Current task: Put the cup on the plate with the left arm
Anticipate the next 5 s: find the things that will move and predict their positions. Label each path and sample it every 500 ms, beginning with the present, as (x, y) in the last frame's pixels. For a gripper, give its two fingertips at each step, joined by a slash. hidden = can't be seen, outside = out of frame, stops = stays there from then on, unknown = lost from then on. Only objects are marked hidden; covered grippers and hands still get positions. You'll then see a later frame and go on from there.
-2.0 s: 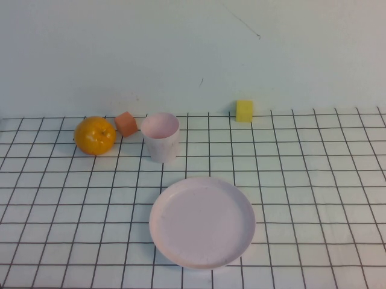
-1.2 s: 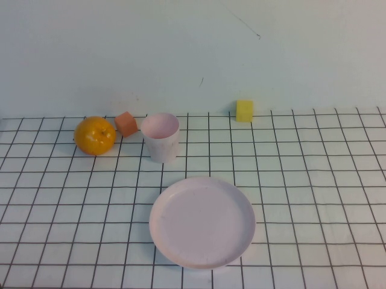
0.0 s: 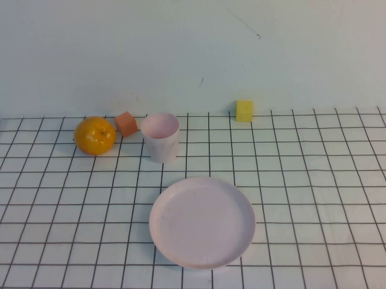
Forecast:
pink cup: (161, 138) (161, 138) (161, 138) (161, 138) (161, 138) (161, 138) (168, 106) (183, 171) (195, 200) (200, 205) (200, 205)
robot's left gripper: outside outside outside (71, 63)/(87, 66) (126, 95)/(151, 98) (140, 130)/(156, 132) (154, 108)/(154, 108) (173, 156)/(174, 157) (183, 192)/(184, 192) (176, 174)/(198, 187) (129, 64)/(132, 66)

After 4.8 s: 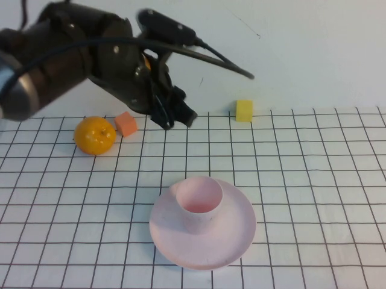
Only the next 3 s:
robot's left gripper: (157, 104)/(173, 114) (73, 12)/(74, 13) (38, 9)/(38, 9) outside outside outside outside

